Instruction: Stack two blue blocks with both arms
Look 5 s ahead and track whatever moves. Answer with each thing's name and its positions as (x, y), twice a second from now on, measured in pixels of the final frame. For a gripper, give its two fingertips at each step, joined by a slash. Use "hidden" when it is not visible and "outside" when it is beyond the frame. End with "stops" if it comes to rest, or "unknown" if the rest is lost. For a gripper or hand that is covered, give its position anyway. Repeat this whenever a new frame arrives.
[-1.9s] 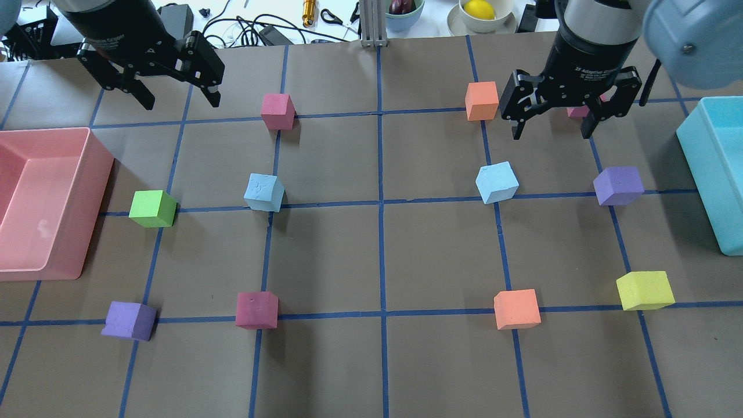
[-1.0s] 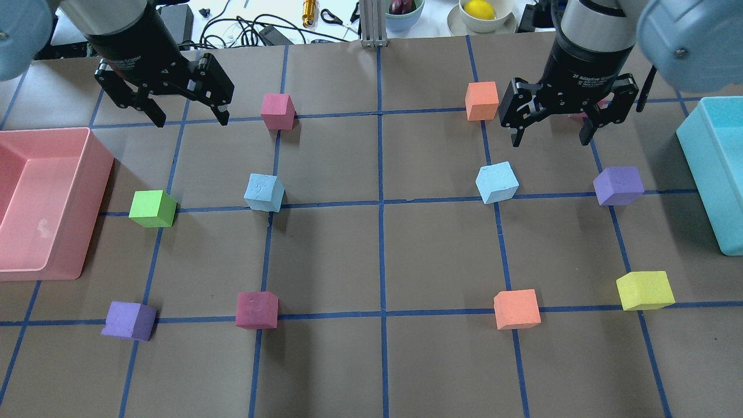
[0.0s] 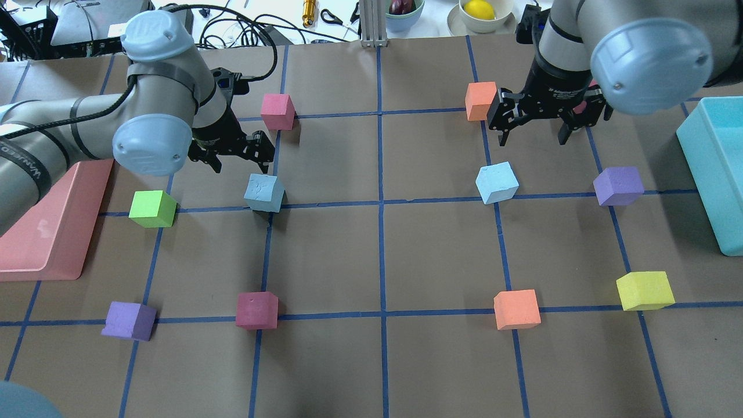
light blue block: (265, 193) (265, 193) (265, 193) (265, 193) (265, 193) (265, 192) (266, 189) (261, 172) (259, 153) (262, 142) (266, 137)
light blue block: (497, 182) (497, 182) (497, 182) (497, 181) (469, 141) (405, 132) (377, 152) (379, 165) (384, 169) (383, 172) (381, 176)
robot's left gripper: (225, 175)/(267, 175) (234, 187)/(274, 187) (239, 191)/(278, 191) (240, 195)/(279, 195) (242, 197)/(280, 197) (247, 193)/(279, 193) (255, 190)/(277, 189) (249, 173)/(272, 172) (248, 153)/(271, 152) (252, 142)/(275, 140) (256, 136)/(279, 134)
robot's right gripper: (498, 138)/(550, 137) (481, 157)/(524, 152) (475, 177)/(515, 172) (480, 178)/(508, 174) (460, 136)/(486, 136) (392, 125)/(417, 129) (368, 145)/(392, 149) (368, 159)/(392, 162) (374, 164)/(398, 166) (374, 167)/(397, 169) (369, 170)/(394, 172)

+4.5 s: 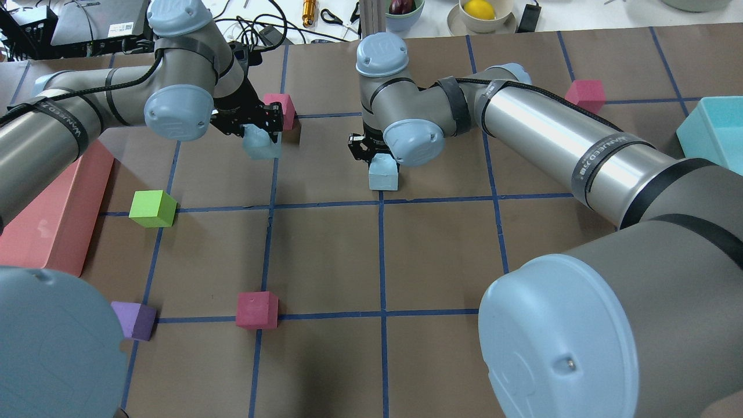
light blue block: (262, 142) (266, 137) (274, 136) (295, 137) (337, 146) (363, 156) (377, 164) stops
robot's left gripper: (252, 142)/(275, 140) (256, 136)/(279, 134) (257, 135)/(280, 134) (285, 138)/(309, 135) (324, 146)/(349, 142) (352, 155)/(376, 151) (366, 165)/(390, 162) (367, 169)/(393, 166) (343, 131)/(387, 125) (230, 90)/(282, 89) (150, 94)/(212, 96)
robot's right gripper: (374, 167)/(397, 169) (369, 170)/(394, 172) (368, 158)/(408, 162) (432, 110)/(478, 115) (495, 107)/(552, 107) (511, 126)/(570, 126) (512, 123)/(573, 123) (514, 124)/(575, 125) (516, 124)/(578, 124) (519, 127)/(581, 127) (520, 131)/(582, 132)

